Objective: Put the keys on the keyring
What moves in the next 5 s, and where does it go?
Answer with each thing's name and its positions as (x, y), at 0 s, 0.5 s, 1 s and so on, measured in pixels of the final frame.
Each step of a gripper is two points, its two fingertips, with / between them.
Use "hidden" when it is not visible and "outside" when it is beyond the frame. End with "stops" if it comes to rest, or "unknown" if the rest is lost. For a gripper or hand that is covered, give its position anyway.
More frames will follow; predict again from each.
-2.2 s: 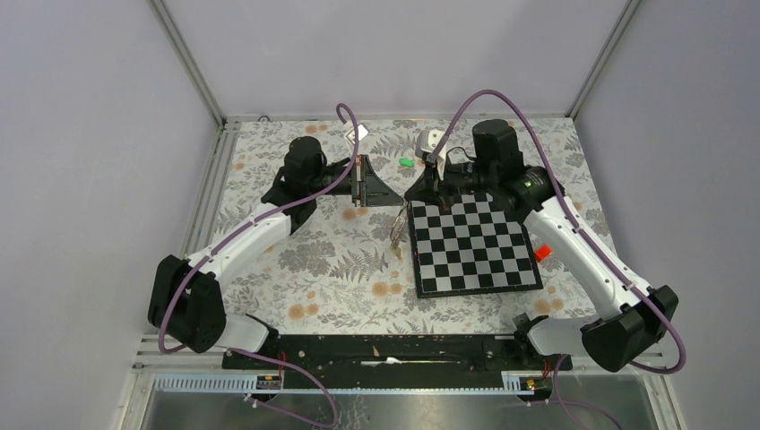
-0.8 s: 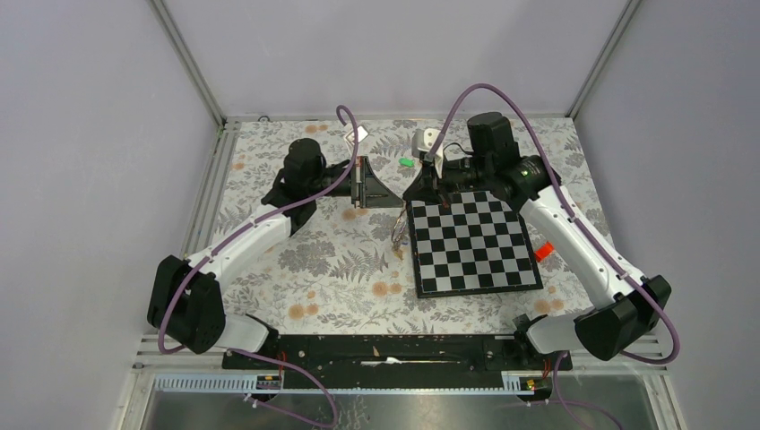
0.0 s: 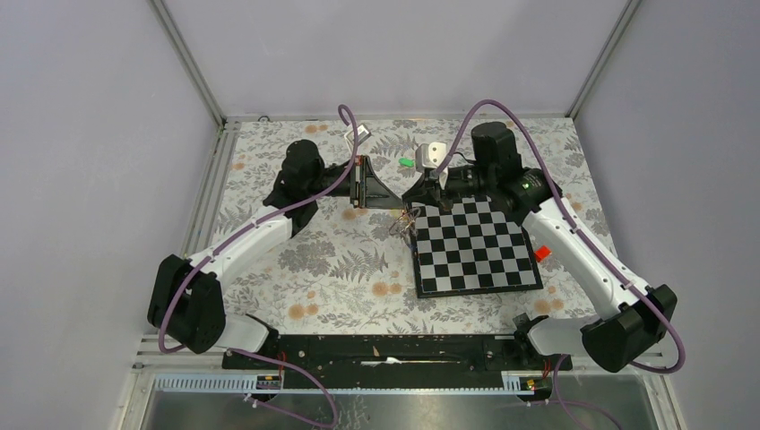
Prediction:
metal keyring with tagged keys: (404, 221) (405, 225) (404, 232) (412, 233) (411, 233) (422, 231) (424, 230) (426, 229) (408, 224) (390, 220) (374, 229)
robot's left gripper: (405, 205)/(405, 205) (405, 209)/(405, 209) (405, 210)/(405, 210) (405, 206)/(405, 206) (406, 203)/(407, 209) (408, 208)/(405, 233) (419, 217)/(416, 237) (413, 228)/(413, 229) (396, 225)/(396, 225) (377, 216)/(377, 217) (358, 236)/(358, 236)
robot's right gripper: (402, 197)/(402, 197) (409, 202)/(409, 202) (414, 205)/(414, 205) (418, 206)/(418, 206) (419, 204)/(419, 204) (416, 207)/(416, 207) (417, 207)/(417, 207) (420, 204)/(420, 204) (425, 210)/(426, 206) (424, 222)/(429, 202) (423, 223)/(431, 200)

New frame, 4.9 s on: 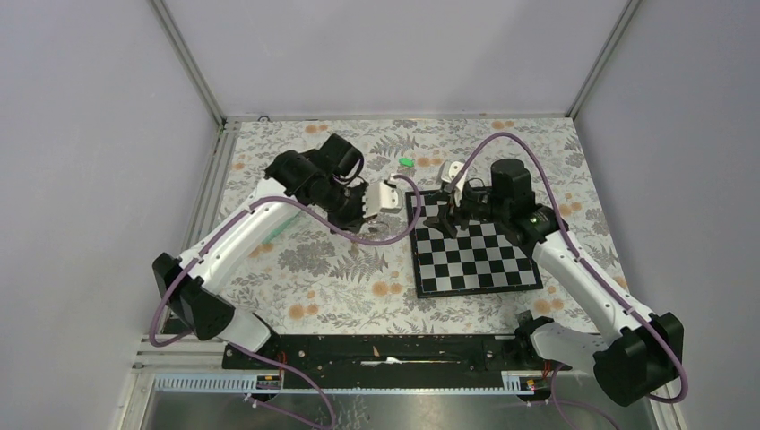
metal keyring with tagged keys: (373, 228) (382, 239) (402, 232) (395, 223) (383, 229) (367, 249) (370, 247) stops
robot's left gripper: (359, 230)/(359, 231) (368, 234)/(368, 234) (385, 229)/(386, 229) (385, 217)/(386, 218) (348, 195)/(356, 225) (332, 219)/(341, 249) (329, 225)/(339, 257) (333, 224)/(340, 253) (338, 215)/(344, 243) (350, 235)/(356, 250) (354, 236)/(358, 242)
robot's right gripper: (424, 222)/(431, 198) (413, 244)/(414, 215) (402, 231)/(402, 216) (401, 222)/(401, 222) (379, 231)/(379, 231) (363, 244)/(363, 244) (372, 223)/(378, 219) (381, 211)/(393, 199) (411, 208)/(427, 183) (430, 214)/(450, 188) (431, 216)/(451, 191)

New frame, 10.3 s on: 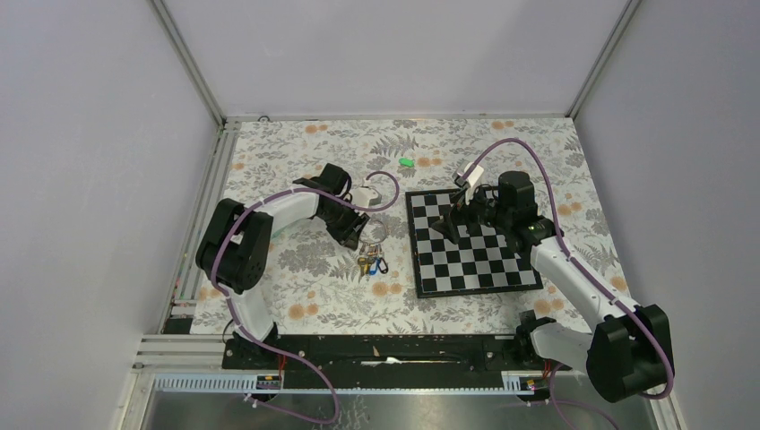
metal keyring with tagged keys: (373, 244) (373, 244) (373, 244) (373, 244) (373, 244) (373, 244) (372, 244) (371, 244) (372, 237) (381, 222) (393, 221)
robot's left gripper: (351, 241)/(356, 248) (352, 233)/(358, 240) (352, 238)/(357, 245) (352, 238)/(357, 245) (351, 235)/(356, 243) (351, 236)/(356, 244) (349, 240)/(353, 245) (349, 243)/(349, 243) (352, 225)/(352, 225) (371, 222)/(371, 222) (382, 223)/(382, 223)
robot's right gripper: (432, 225)/(450, 200) (432, 225)/(450, 201) (433, 225)/(450, 201) (433, 225)/(451, 201) (433, 225)/(451, 201) (433, 225)/(451, 201) (433, 226)/(451, 202) (433, 227)/(450, 203) (428, 226)/(443, 202) (404, 224)/(408, 201) (393, 230)/(394, 212)

